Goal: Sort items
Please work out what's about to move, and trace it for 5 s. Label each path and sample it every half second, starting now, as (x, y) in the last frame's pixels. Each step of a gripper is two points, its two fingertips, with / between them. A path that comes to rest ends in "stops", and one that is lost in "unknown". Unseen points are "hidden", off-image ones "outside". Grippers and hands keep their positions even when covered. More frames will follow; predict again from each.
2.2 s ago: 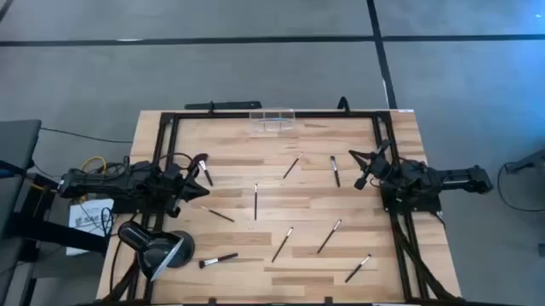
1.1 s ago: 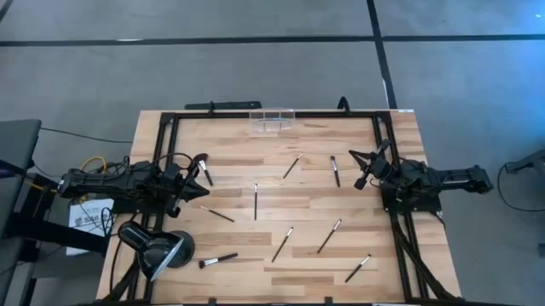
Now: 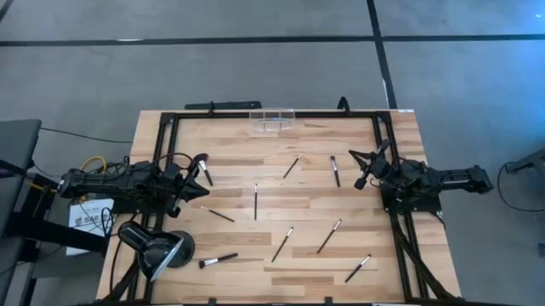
robot's left gripper: (209, 193)/(209, 193) (209, 193)/(209, 193) (209, 193)/(209, 193) (205, 190)/(205, 190) (202, 186)/(202, 186) (203, 165)/(203, 165) (218, 171)/(218, 171) (223, 158)/(225, 162) (229, 146)/(234, 150) (204, 172)/(211, 174) (198, 169)/(205, 170)

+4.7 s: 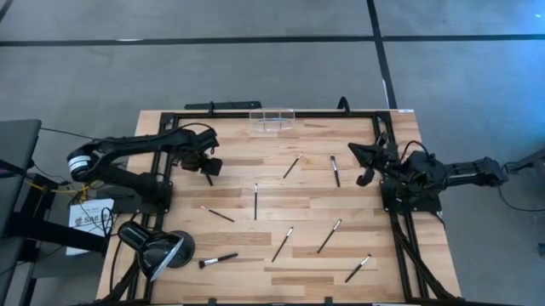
large fan makeup brush: (204, 168) (204, 168) (203, 169) (201, 170) (202, 169) (226, 153) (247, 126) (252, 113) (254, 105) stops
robot's left gripper: (198, 171)/(205, 173) (199, 166)/(207, 166) (198, 170)/(205, 170) (198, 169)/(202, 170) (200, 167)/(203, 169) (226, 154)/(227, 155) (249, 124)/(251, 126) (251, 109)/(252, 110) (255, 100)/(257, 102) stops
robot's right gripper: (348, 145)/(348, 145) (343, 152)/(343, 152) (344, 152)/(344, 152) (344, 151)/(344, 151) (344, 151)/(344, 151) (341, 152)/(341, 152) (331, 153)/(331, 153) (326, 154)/(326, 154) (327, 151)/(327, 151) stops

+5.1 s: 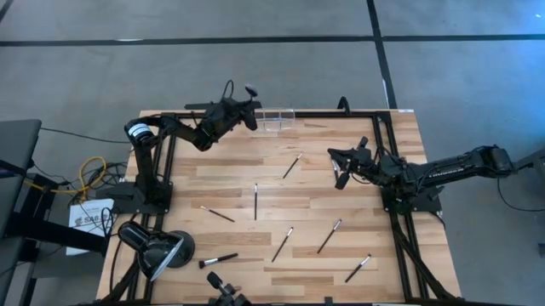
large fan makeup brush: (254, 104) (254, 109) (255, 112) (259, 112) stops
flat makeup brush: (336, 171) (336, 171) (336, 171) (336, 171) (336, 171) (336, 171) (336, 171) (336, 171) (338, 172) (339, 172) (306, 163)
robot's left gripper: (253, 102)/(255, 103) (252, 108)/(255, 109) (251, 113)/(254, 115) (251, 121)/(255, 124) (243, 146)/(245, 151) (237, 153)/(238, 159) stops
robot's right gripper: (327, 150)/(327, 150) (328, 149)/(328, 149) (328, 149)/(328, 149) (327, 151)/(327, 151) (328, 153)/(329, 153) (325, 154)/(330, 151) (336, 163)/(341, 161) (334, 168)/(338, 166) (334, 169)/(338, 167) (336, 171)/(337, 170) (309, 164)/(310, 163)

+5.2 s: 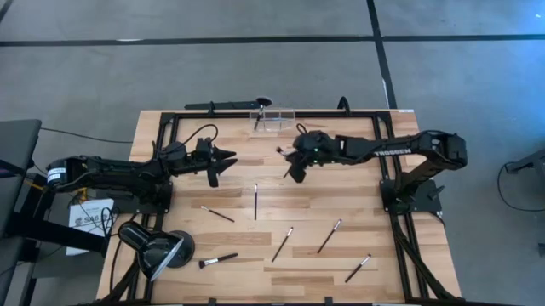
flat makeup brush: (290, 159) (272, 129) (257, 105) (252, 117) (245, 147) (243, 152) (242, 154) (242, 156) stops
robot's left gripper: (237, 155)/(238, 160) (237, 155)/(238, 161) (237, 155)/(238, 161) (236, 151)/(237, 157) (236, 149)/(237, 155) (234, 144)/(237, 152) (234, 145)/(237, 154) (236, 147)/(238, 156) (237, 147)/(239, 150) stops
robot's right gripper: (285, 158)/(286, 157) (263, 125)/(264, 124) (254, 101)/(255, 99) (243, 120)/(243, 119) (241, 146)/(241, 144) (239, 149)/(240, 147) (238, 150)/(239, 148) (236, 154)/(237, 152) (237, 156)/(238, 153) (237, 157)/(238, 155) (244, 169)/(247, 161)

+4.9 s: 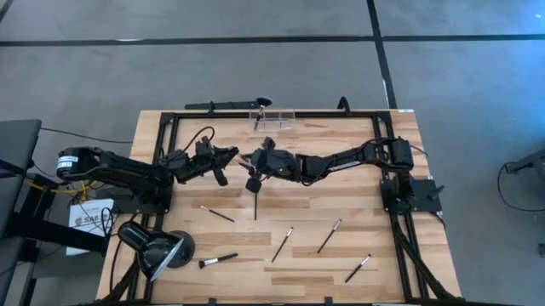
flat makeup brush: (239, 156) (235, 152) (241, 135) (254, 116) (257, 110) stops
robot's left gripper: (238, 150)/(239, 150) (237, 149)/(238, 150) (244, 133)/(244, 134) (254, 110)/(255, 111) (254, 104)/(255, 105) (251, 103)/(254, 105) (254, 110)/(258, 112) (249, 154)/(250, 158) (239, 181)/(240, 185) (243, 164)/(244, 168) (242, 160)/(243, 163)
robot's right gripper: (239, 163)/(242, 157) (251, 172)/(255, 161) (276, 176)/(278, 169) (282, 183)/(284, 176) (284, 186)/(286, 179) (284, 182)/(286, 175) (285, 183)/(287, 176) (291, 177)/(294, 171) (286, 180)/(289, 174) (286, 168)/(290, 164) (291, 164)/(295, 161)

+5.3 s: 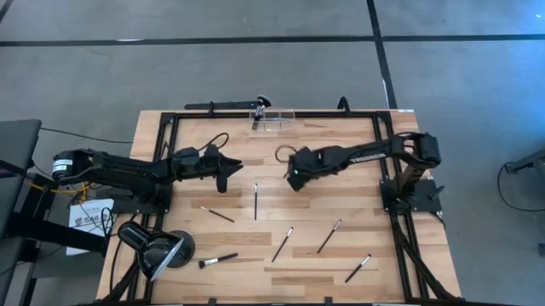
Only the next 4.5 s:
robot's left gripper: (242, 163)/(243, 167) (243, 162)/(243, 166) (244, 170)/(245, 173) (244, 174)/(245, 178) stops
robot's right gripper: (303, 174)/(308, 171) (323, 227)/(327, 221) (328, 233)/(331, 227) (345, 255)/(351, 251) (361, 272)/(367, 270) (344, 248)/(351, 246) (330, 231)/(336, 229) stops

